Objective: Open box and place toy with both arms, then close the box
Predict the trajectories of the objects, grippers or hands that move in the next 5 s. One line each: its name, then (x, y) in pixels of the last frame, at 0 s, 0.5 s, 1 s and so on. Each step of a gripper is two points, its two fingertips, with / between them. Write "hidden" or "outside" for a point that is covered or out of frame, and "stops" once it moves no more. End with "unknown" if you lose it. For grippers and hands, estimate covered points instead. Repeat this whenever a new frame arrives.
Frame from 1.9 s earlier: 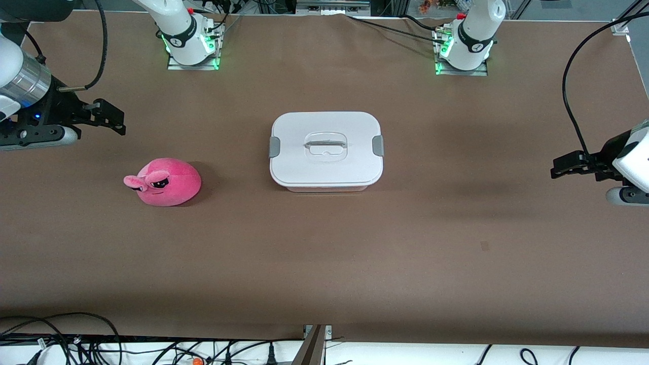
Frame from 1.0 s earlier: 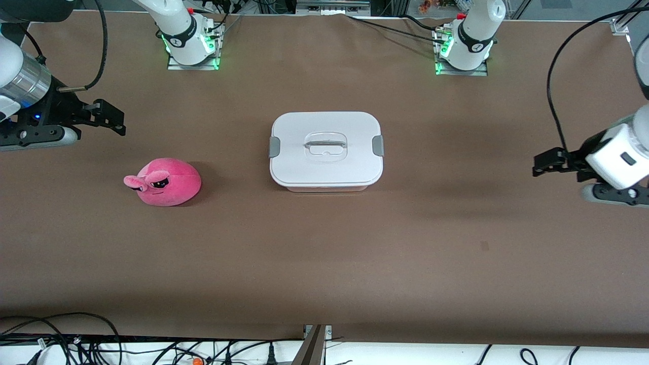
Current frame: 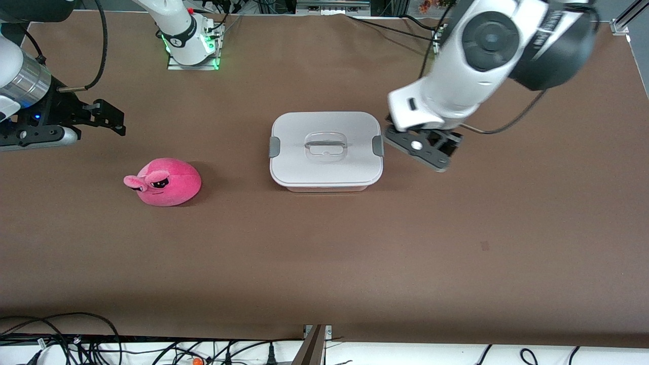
white box lid with grey clips: (327, 149) (327, 149) (327, 149) (327, 149) (327, 149) (327, 149) (327, 147) (326, 145) (332, 140) (382, 158) (483, 184)
robot's left gripper: (396, 129)/(430, 149) (331, 127)/(349, 154) (328, 135)/(333, 165) (324, 128)/(326, 156) (322, 125)/(326, 152) (324, 127)/(327, 146) (326, 138)/(327, 140) (326, 138)/(326, 140) (331, 132)/(332, 134) (382, 148)/(383, 151) (502, 184)/(504, 186)

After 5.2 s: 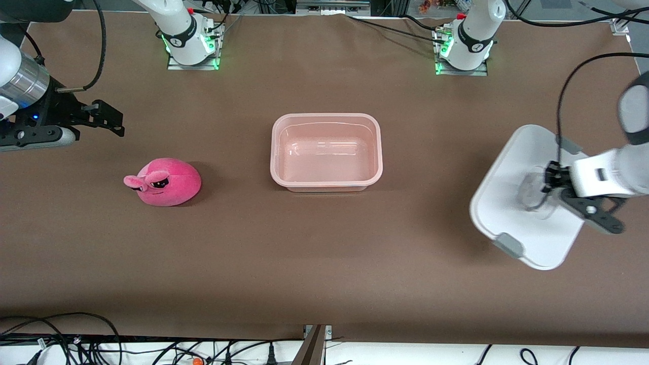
white box lid with grey clips: (532, 197) (559, 197) (554, 197) (549, 197) (546, 197) stops
robot's left gripper: (549, 188)/(551, 190) (575, 187)/(577, 188) (565, 188)/(568, 189) (563, 188)/(566, 189) stops
robot's right gripper: (80, 136)/(121, 133) (80, 136)/(121, 133) (80, 136)/(121, 133) (80, 136)/(121, 133) (78, 140)/(119, 136) (75, 142)/(117, 139) (109, 163)/(145, 159) (118, 179)/(149, 174) (116, 174)/(146, 168) (120, 166)/(149, 160) (126, 172)/(155, 166)

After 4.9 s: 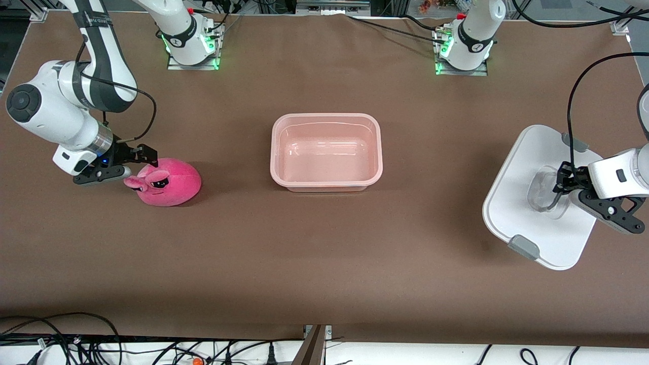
white box lid with grey clips: (545, 197) (542, 197) (535, 197) stops
pink plush toy: (165, 181) (165, 181) (165, 182) (166, 183) (171, 181) (206, 159) (241, 139) (270, 134) (286, 143) (297, 149) (311, 155)
robot's left gripper: (558, 188)/(561, 189) (556, 188)/(558, 189) (549, 188)/(552, 189) (550, 188)/(552, 189) (550, 188)/(552, 189) (550, 188)/(552, 189) (545, 188)/(547, 189) stops
robot's right gripper: (126, 170)/(155, 164) (128, 175)/(157, 169) (134, 178)/(160, 173) (147, 177)/(151, 176) (155, 176)/(156, 175) (172, 159)/(174, 158) (243, 118)/(244, 117) (282, 121)/(283, 120) (297, 133)/(298, 132) (305, 137)/(305, 136) (316, 146)/(317, 144)

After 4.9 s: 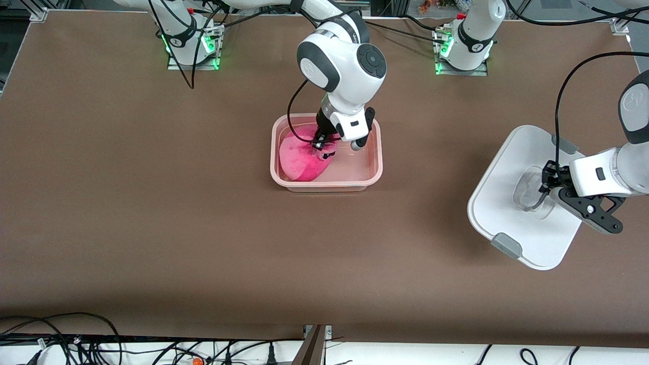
white box lid with grey clips: (530, 198) (530, 198) (530, 198) (530, 198) (508, 195) (446, 188) (375, 173) (339, 154) (334, 156) stops
pink plush toy: (306, 154) (328, 160) (337, 160) (340, 160) (340, 160) (340, 160) hidden hidden hidden hidden hidden
robot's left gripper: (544, 188)/(547, 189) (544, 188)/(547, 189) (544, 188)/(546, 189) (544, 188)/(546, 189) (526, 186)/(528, 188) (458, 179)/(459, 181) (375, 163)/(376, 165) (338, 143)/(338, 145) (335, 149)/(335, 151) stops
robot's right gripper: (314, 144)/(314, 143) (333, 154)/(335, 151) (347, 152)/(362, 138) (340, 150)/(362, 135) (291, 154)/(326, 142) (187, 126)/(229, 120) (97, 119)/(136, 117) (80, 119)/(120, 116) (76, 123)/(116, 121) (62, 125)/(104, 123) (65, 127)/(107, 125)

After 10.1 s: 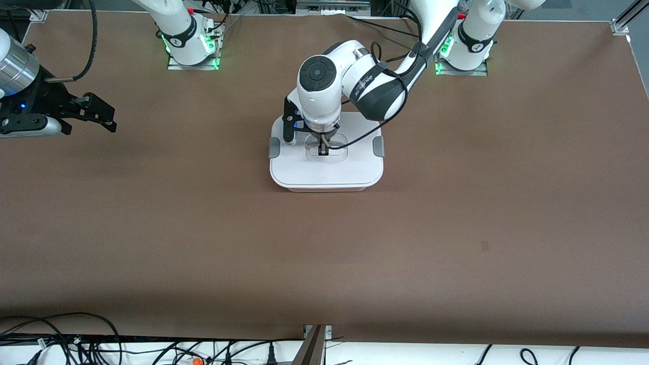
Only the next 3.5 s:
robot's left gripper: (325, 143)/(325, 145) (325, 142)/(325, 144) (326, 134)/(326, 154) (344, 141)/(352, 172) (407, 168)/(425, 200) (493, 186)/(525, 214) (580, 172)/(625, 190) (575, 140)/(618, 139)

